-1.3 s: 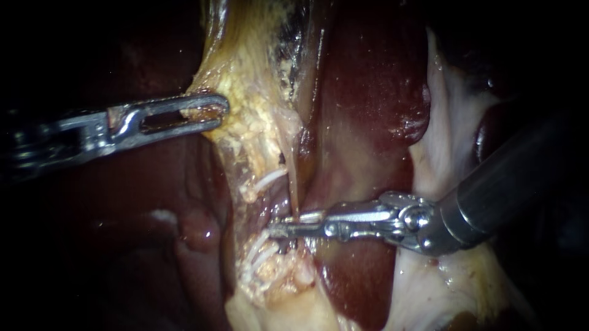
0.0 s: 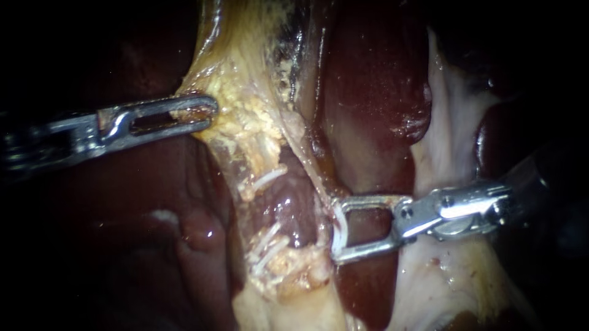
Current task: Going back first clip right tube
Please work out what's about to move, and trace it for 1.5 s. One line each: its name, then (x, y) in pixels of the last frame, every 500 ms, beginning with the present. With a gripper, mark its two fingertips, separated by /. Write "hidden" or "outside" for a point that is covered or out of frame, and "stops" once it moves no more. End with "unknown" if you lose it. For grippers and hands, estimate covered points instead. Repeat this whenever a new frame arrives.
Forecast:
white surgical clip: (340, 227) (298, 230) stops
yellowish gallbladder tissue: (250, 84) (248, 85) (247, 85) (264, 83)
thin pink tissue tube: (318, 191) (297, 194) (296, 194) (304, 194)
left gripper: (216, 102)/(213, 117) (215, 103)/(211, 120) (214, 104)/(210, 120) (245, 99)/(240, 116)
right gripper: (334, 202)/(334, 258) (351, 181)/(352, 240) (350, 154)/(352, 221) (354, 151)/(354, 217)

